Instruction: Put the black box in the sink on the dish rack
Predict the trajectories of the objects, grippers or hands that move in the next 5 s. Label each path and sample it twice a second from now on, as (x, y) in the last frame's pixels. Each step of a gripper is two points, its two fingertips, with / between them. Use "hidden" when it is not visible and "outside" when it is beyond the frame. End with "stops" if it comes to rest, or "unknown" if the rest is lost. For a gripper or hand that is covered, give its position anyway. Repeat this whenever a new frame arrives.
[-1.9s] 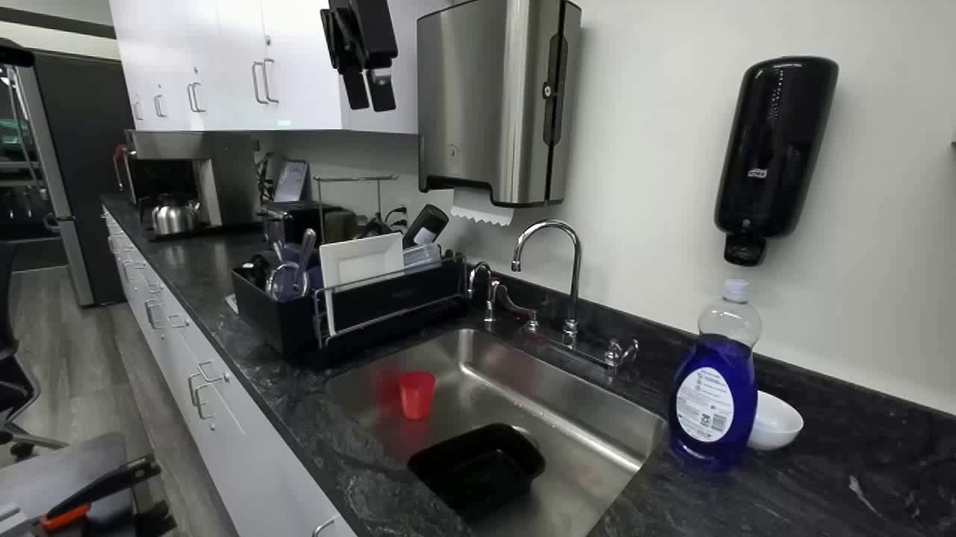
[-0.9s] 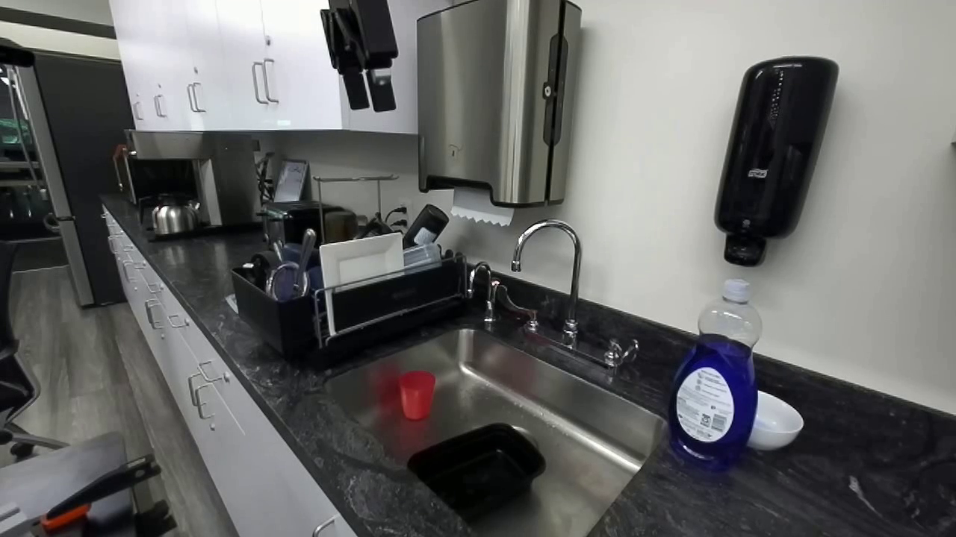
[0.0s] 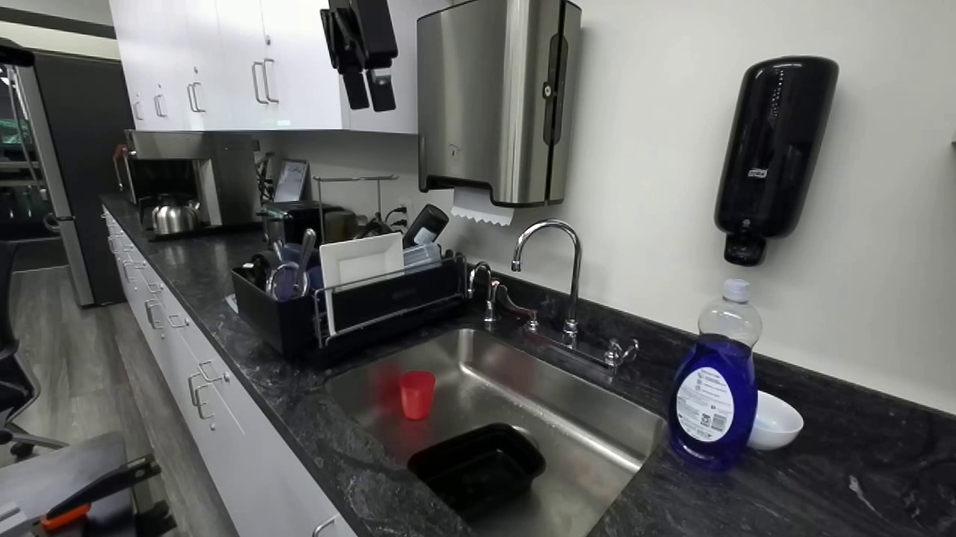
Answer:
gripper: (390, 109)/(364, 108) (390, 109)/(364, 108) (391, 170)/(366, 161) (388, 236)/(363, 219) (392, 281)/(366, 261) (414, 316)/(386, 295) (447, 340)/(418, 319) (464, 359)/(434, 338) (458, 376)/(429, 354) stops

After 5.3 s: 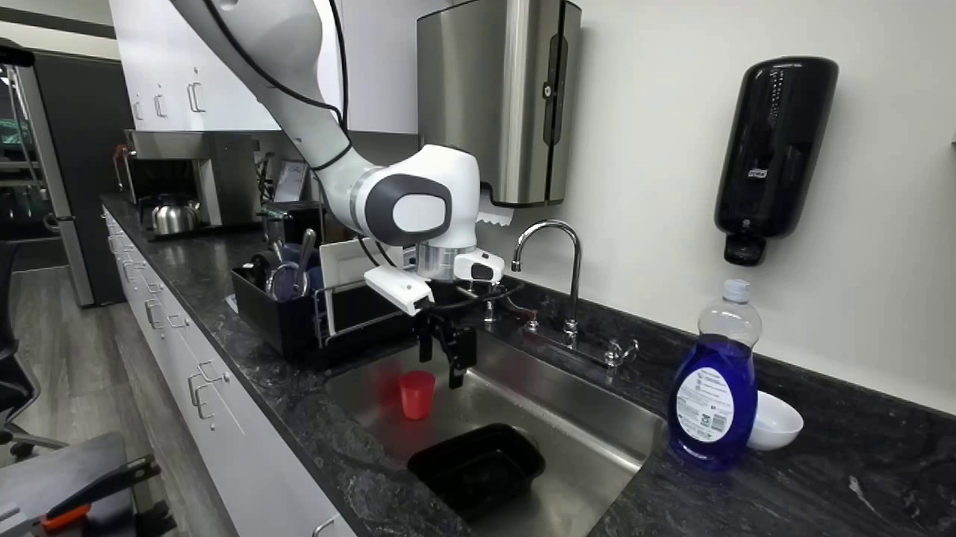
black plastic box: (476, 468) (476, 468) (476, 468) (476, 468) (476, 468) (476, 466) (475, 463) (474, 453) (470, 428) (466, 402) (449, 375)
gripper: (457, 382)/(428, 359) (456, 420)/(428, 394) (463, 437)/(436, 411) (476, 442)/(452, 417) (491, 445)/(468, 421) (499, 449)/(479, 429) (482, 444)/(475, 438) (488, 428)/(487, 428) (496, 385)/(495, 384) (478, 368)/(477, 368) (449, 337)/(448, 337)

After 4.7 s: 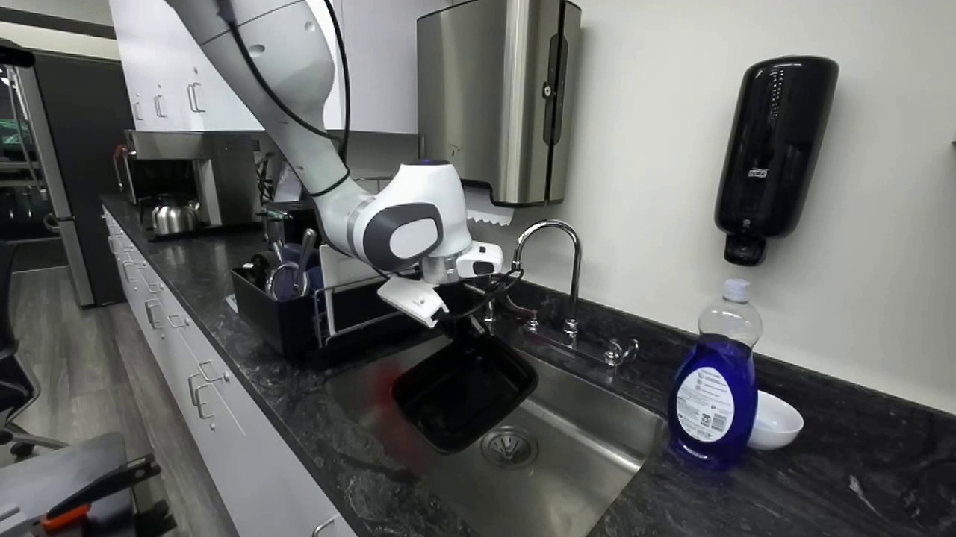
black plastic box: (465, 391) (435, 361) (427, 359) (415, 357) (399, 341) (389, 325) (379, 308) (373, 300) (373, 300) (376, 287) (375, 260)
gripper: (468, 358)/(468, 357) (432, 321)/(431, 321) (423, 311)/(422, 311) (408, 305)/(407, 304) (393, 289)/(392, 288) (382, 265)/(381, 265) (361, 248)/(360, 247) (360, 248)/(359, 247) (360, 248)/(359, 247) (353, 242)/(352, 241) (348, 220)/(347, 220)

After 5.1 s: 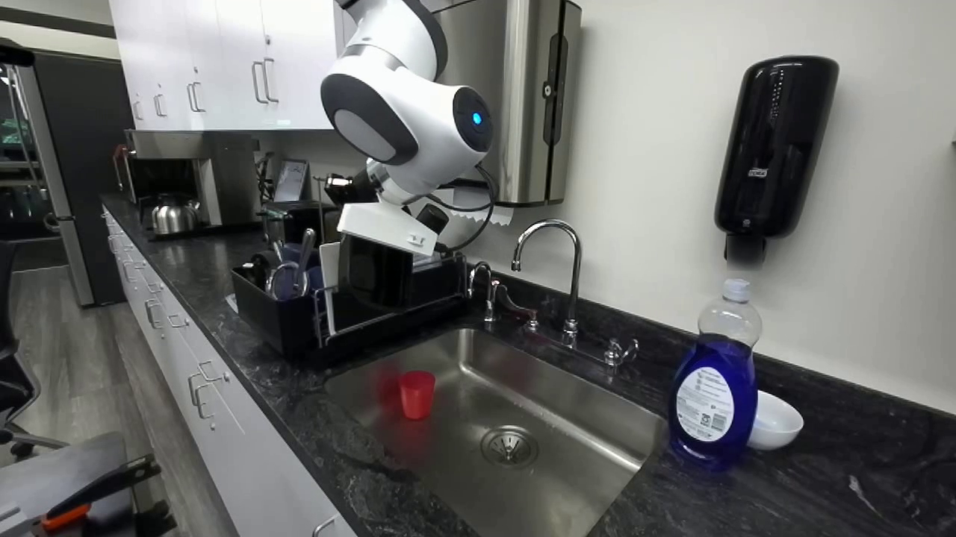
black plastic box: (375, 255) (371, 222) (360, 201) (344, 193) (342, 192) (347, 194) (351, 198) (346, 204) (348, 216) (348, 224) (350, 226)
gripper: (347, 215)/(345, 215) (337, 185)/(335, 185) (324, 166)/(322, 166) (302, 154)/(300, 154) (291, 146)/(290, 146) (314, 156)/(312, 156) (318, 166)/(316, 166) (313, 169)/(312, 169) (321, 187)/(319, 186) (320, 196)/(319, 196) (321, 200)/(316, 199)

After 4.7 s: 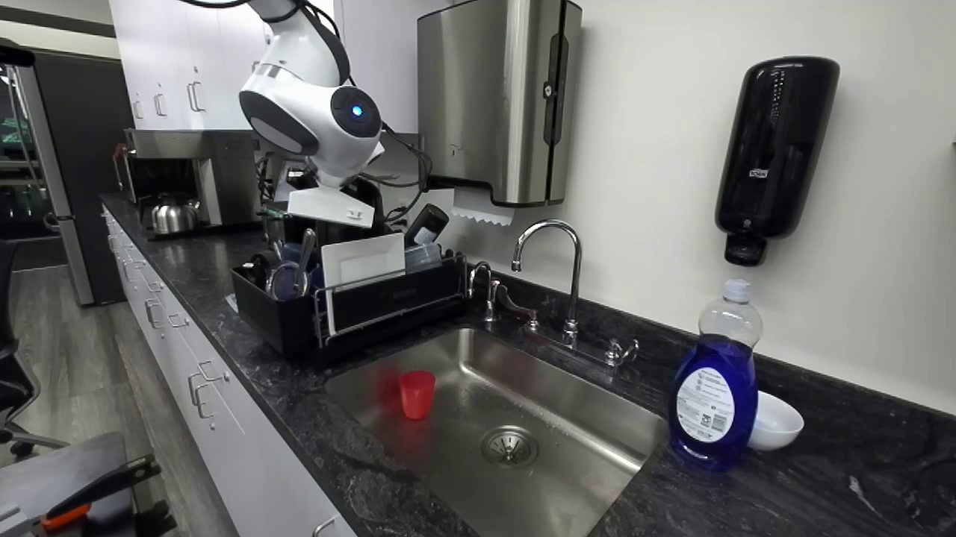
black plastic box: (348, 225) (352, 227) (358, 229) (364, 233) (372, 239) stops
gripper: (320, 199)/(318, 199) (325, 205)/(309, 202) (338, 206)/(300, 200) (351, 199)/(306, 194) (371, 201)/(325, 198) (399, 208)/(353, 207) (428, 228)/(381, 226) (448, 266)/(403, 260) (467, 304)/(423, 294) (487, 325)/(443, 314) (492, 319)/(448, 312)

